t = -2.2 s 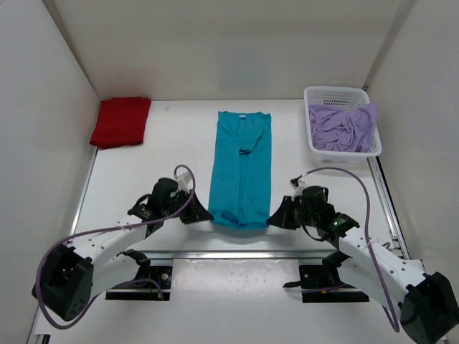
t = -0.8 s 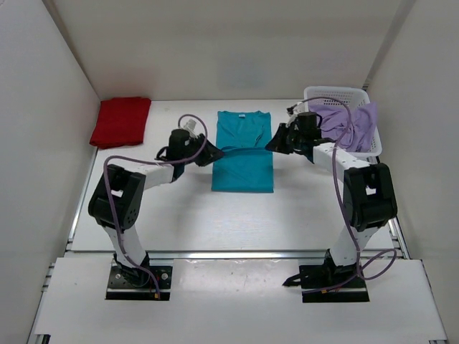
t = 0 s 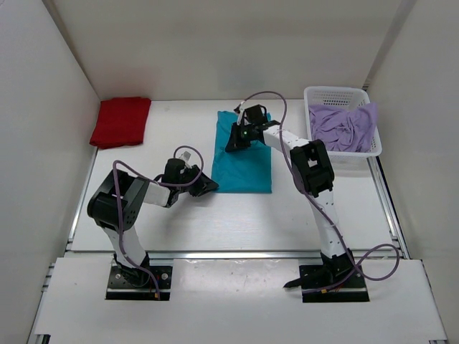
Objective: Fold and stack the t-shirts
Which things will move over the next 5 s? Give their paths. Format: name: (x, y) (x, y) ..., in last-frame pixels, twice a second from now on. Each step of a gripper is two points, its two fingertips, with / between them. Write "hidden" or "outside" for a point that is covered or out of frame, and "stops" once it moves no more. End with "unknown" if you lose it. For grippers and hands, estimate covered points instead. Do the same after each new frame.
teal t-shirt: (242, 153) (242, 153) (242, 153) (242, 153) (240, 164) (239, 192) (245, 173) (240, 158) (240, 156) (239, 162) (239, 166)
robot's left gripper: (216, 187)/(218, 185) (209, 183)/(215, 179) (207, 193)/(212, 189) (210, 191)/(211, 190) (207, 203)/(207, 203) (203, 209)/(203, 209) (213, 152)/(213, 152) (204, 143)/(205, 143) (221, 145)/(223, 144) (218, 186)/(220, 184) (209, 180)/(213, 176)
robot's right gripper: (226, 150)/(227, 150) (238, 149)/(240, 149) (270, 193)/(280, 195) (268, 189)/(271, 190) (264, 203)/(266, 203) (262, 220)/(264, 220) (270, 148)/(272, 149) (265, 134)/(267, 135) (261, 145)/(263, 145) (262, 175)/(263, 176) (256, 149)/(257, 149)

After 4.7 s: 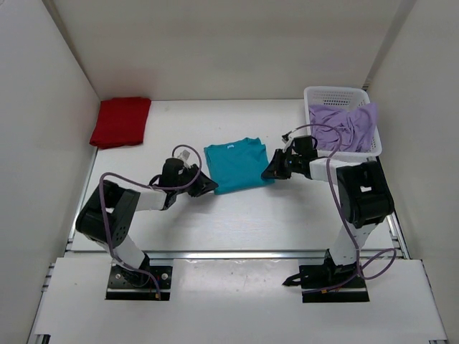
teal t-shirt: (239, 166) (239, 166) (242, 162) (246, 158) (231, 136) (176, 132) (122, 127) (115, 127) stops
robot's left gripper: (214, 187)/(217, 185) (206, 181)/(216, 172) (207, 177)/(216, 169) (225, 167)/(226, 167) (216, 116)/(216, 116) (112, 119)/(115, 109) (111, 151)/(111, 133) (200, 152)/(214, 143) (238, 188)/(254, 191) (237, 205)/(240, 205) (232, 199)/(236, 199)
robot's right gripper: (262, 174)/(264, 175) (253, 152)/(254, 152) (254, 144)/(263, 146) (267, 183)/(275, 186) (271, 188)/(278, 191) (265, 196)/(272, 199) (263, 197)/(270, 200) (264, 170)/(266, 170) (317, 136)/(319, 137) (338, 137)/(349, 143) (338, 131)/(340, 131)

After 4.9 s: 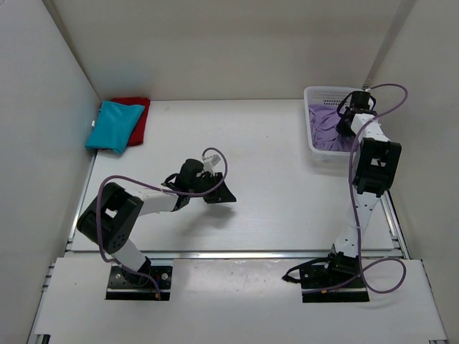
purple t-shirt: (340, 128) (331, 109) (237, 106) (234, 192) (235, 196) (235, 196) (233, 194) (229, 192) stops
robot's left gripper: (232, 200)/(236, 200) (226, 195)/(232, 193) (193, 188)/(199, 180) (185, 184)/(190, 175) (174, 189)/(184, 182) (160, 199)/(173, 192) (178, 204)/(178, 204) (172, 157)/(173, 157) (142, 188)/(156, 173) (146, 175)/(153, 169) (145, 176)/(152, 171)
robot's right gripper: (340, 132)/(342, 133) (326, 77)/(328, 77) (290, 31)/(292, 30) (267, 148)/(269, 149) (265, 175)/(271, 176) (267, 230)/(276, 229) (270, 222)/(272, 222) (284, 223)/(286, 223) (285, 229)/(286, 230) (283, 226)/(284, 226) (283, 220)/(285, 220)

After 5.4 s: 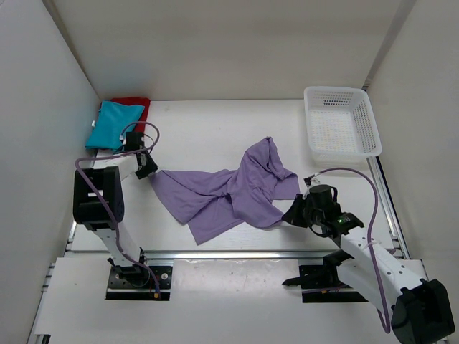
purple t-shirt: (229, 192) (229, 192) (229, 192) (229, 192) (222, 162) (235, 143) (238, 139) (235, 94) (221, 98) (224, 151) (226, 162)
robot's left gripper: (147, 174)/(153, 171) (146, 177)/(153, 173) (146, 180)/(154, 177) (152, 179)/(152, 179) (166, 103)/(166, 103) (114, 55)/(114, 55) (147, 101)/(147, 101) (138, 39)/(138, 39) (123, 75)/(123, 75) (147, 187)/(147, 187) (149, 158)/(149, 158)
robot's right gripper: (283, 217)/(284, 218) (282, 213)/(284, 214) (282, 212)/(284, 212) (282, 212)/(283, 212) (301, 137)/(304, 137) (314, 68)/(317, 67) (317, 85)/(319, 85) (349, 5)/(351, 5) (320, 80)/(322, 80) (297, 201)/(299, 202) (292, 189)/(293, 189)

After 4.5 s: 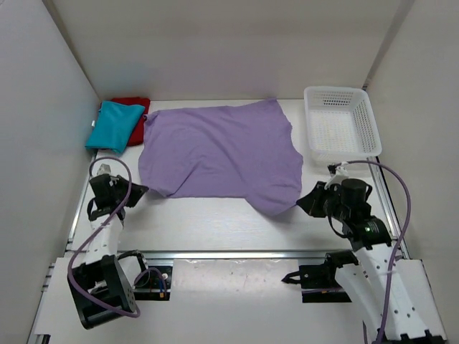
purple t-shirt: (224, 153) (226, 162) (232, 152) (230, 151) (233, 150) (237, 107) (229, 98) (225, 147) (224, 158) (222, 150) (219, 145)
robot's left gripper: (147, 187)/(147, 187) (149, 158)/(149, 158) (167, 122)/(167, 122) (115, 65)/(115, 65) (155, 107)/(155, 107) (156, 44)/(156, 44) (113, 75)/(113, 75) (145, 184)/(145, 184) (144, 180)/(144, 180) (133, 162)/(133, 162) (134, 159)/(134, 159)
robot's right gripper: (297, 201)/(299, 202) (292, 190)/(293, 190) (317, 150)/(319, 150) (295, 62)/(298, 60) (317, 84)/(320, 84) (336, 15)/(338, 15) (340, 61)/(343, 60) (303, 195)/(305, 195) (299, 201)/(301, 201) (299, 146)/(300, 147) (289, 124)/(291, 124)

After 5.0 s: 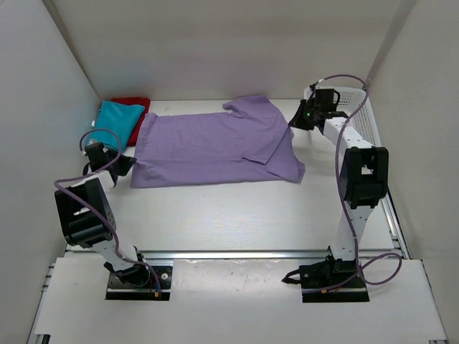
purple t-shirt: (219, 145) (219, 144) (219, 144) (219, 144) (217, 146) (216, 147) (222, 158) (223, 173) stops
robot's left gripper: (134, 159)/(134, 159) (131, 160)/(134, 153) (208, 168)/(212, 165) (216, 173)/(220, 171) (210, 180)/(214, 178) (226, 172)/(231, 170) (227, 195)/(231, 193) (210, 197)/(219, 192) (167, 197)/(169, 194) (159, 202)/(160, 199) (197, 185)/(198, 184)
robot's right gripper: (289, 124)/(291, 124) (279, 113)/(284, 114) (293, 169)/(301, 171) (295, 165)/(298, 166) (297, 161)/(303, 162) (285, 161)/(288, 161) (292, 191)/(294, 192) (285, 194)/(290, 195) (264, 193)/(269, 194) (260, 187)/(263, 188) (240, 152)/(246, 152)

